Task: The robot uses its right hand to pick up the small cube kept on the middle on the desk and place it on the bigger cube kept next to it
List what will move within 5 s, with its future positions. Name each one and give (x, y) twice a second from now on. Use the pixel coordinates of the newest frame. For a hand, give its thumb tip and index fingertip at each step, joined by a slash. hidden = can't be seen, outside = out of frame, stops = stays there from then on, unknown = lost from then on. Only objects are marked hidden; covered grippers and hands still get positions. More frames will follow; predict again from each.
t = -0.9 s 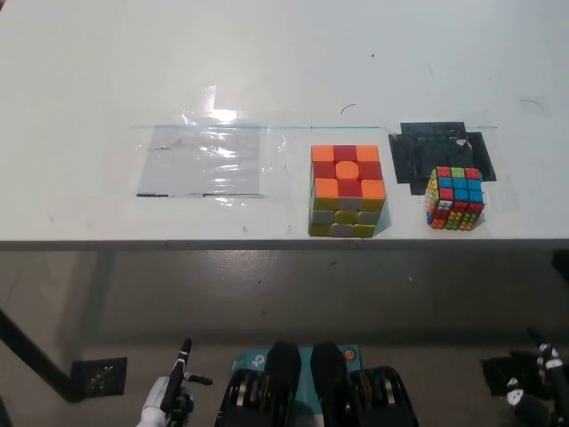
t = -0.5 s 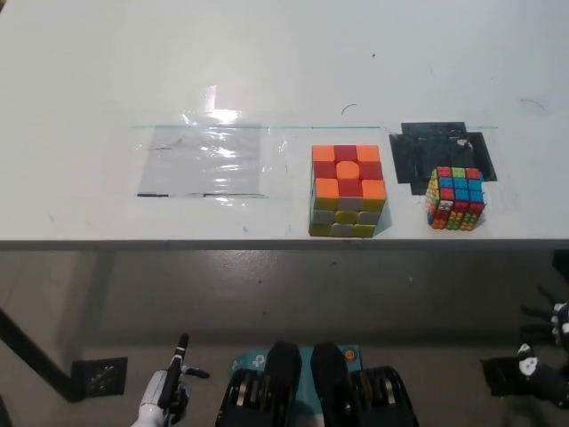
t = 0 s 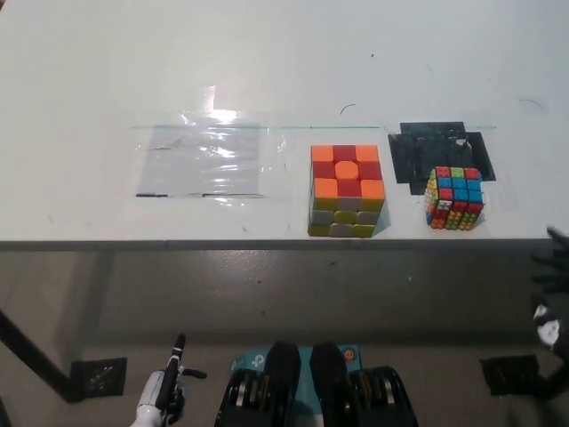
small Rubik's cube: (455, 198) (455, 198) (455, 198) (455, 198) (455, 198) (459, 195) (454, 192) (429, 193) (410, 189) (408, 184) (410, 183)
left robot hand: (205, 375)/(181, 335) (205, 375)/(181, 335) (205, 372)/(181, 331) (205, 369)/(181, 329) (206, 369)/(181, 328) (207, 363)/(183, 323) (204, 352)/(181, 311) (203, 338)/(180, 298) (202, 336)/(181, 296) stops
right robot hand: (536, 296)/(532, 278) (538, 176)/(533, 147) (483, 205)/(479, 148) (447, 220)/(445, 151) (445, 211)/(445, 151) (453, 202)/(444, 157) (449, 203)/(439, 154) (421, 200)/(416, 151) (396, 192)/(386, 158) (394, 186)/(385, 153) (395, 185)/(386, 153)

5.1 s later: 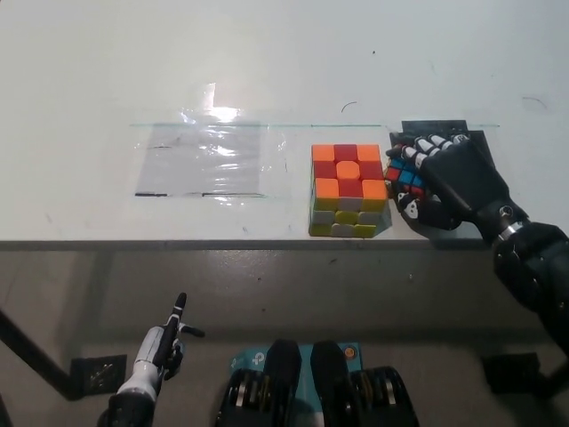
small Rubik's cube: (410, 183) (410, 163) (413, 144) (387, 114) (346, 98) (341, 133) (355, 151) (346, 160) (325, 153) stops
left robot hand: (204, 334)/(183, 294) (203, 338)/(182, 297) (202, 346)/(180, 305) (201, 359)/(179, 318) (202, 359)/(179, 318) (204, 357)/(180, 316) (204, 353)/(180, 313) (204, 346)/(182, 305) (205, 346)/(182, 305) (205, 347)/(183, 307) (205, 352)/(182, 311)
right robot hand: (396, 185)/(386, 153) (398, 170)/(389, 136) (401, 153)/(390, 118) (373, 128)/(359, 92) (335, 116)/(317, 77) (326, 145)/(313, 110) (342, 159)/(327, 127) (332, 172)/(320, 103) (328, 195)/(314, 114) (349, 182)/(325, 111) (368, 189)/(345, 114)

